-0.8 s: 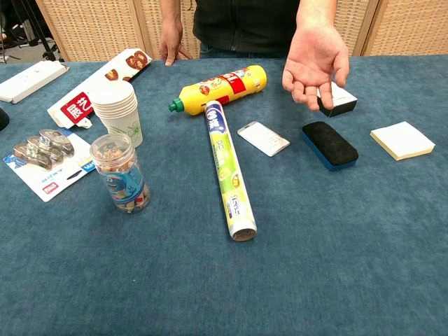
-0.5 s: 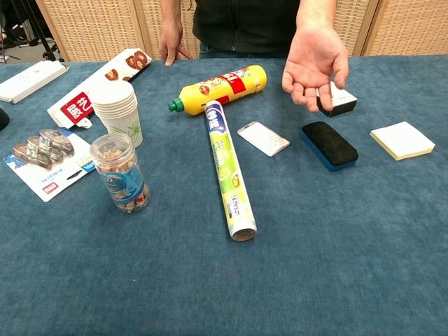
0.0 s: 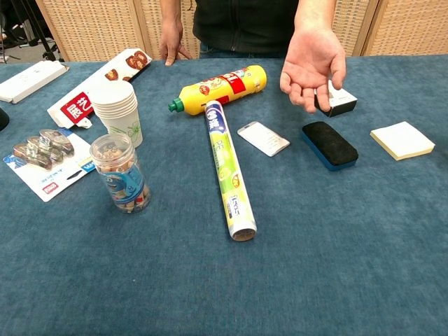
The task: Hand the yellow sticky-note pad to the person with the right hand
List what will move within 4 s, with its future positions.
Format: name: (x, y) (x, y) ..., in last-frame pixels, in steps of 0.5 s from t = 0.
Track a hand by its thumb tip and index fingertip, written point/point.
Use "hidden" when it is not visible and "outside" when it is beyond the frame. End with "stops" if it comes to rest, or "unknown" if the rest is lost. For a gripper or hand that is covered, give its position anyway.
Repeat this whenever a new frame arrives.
yellow sticky-note pad: (402, 141) (402, 141) (402, 141) (419, 138) (440, 125) (440, 54) (375, 39) (316, 59) (293, 74)
five-fingered robot hand: outside (432, 160)/(403, 112) (425, 163)/(395, 121) (438, 158)/(417, 120) (447, 153)/(434, 119) outside (361, 60)/(352, 18) (332, 79)/(324, 38) (331, 84)/(319, 20)

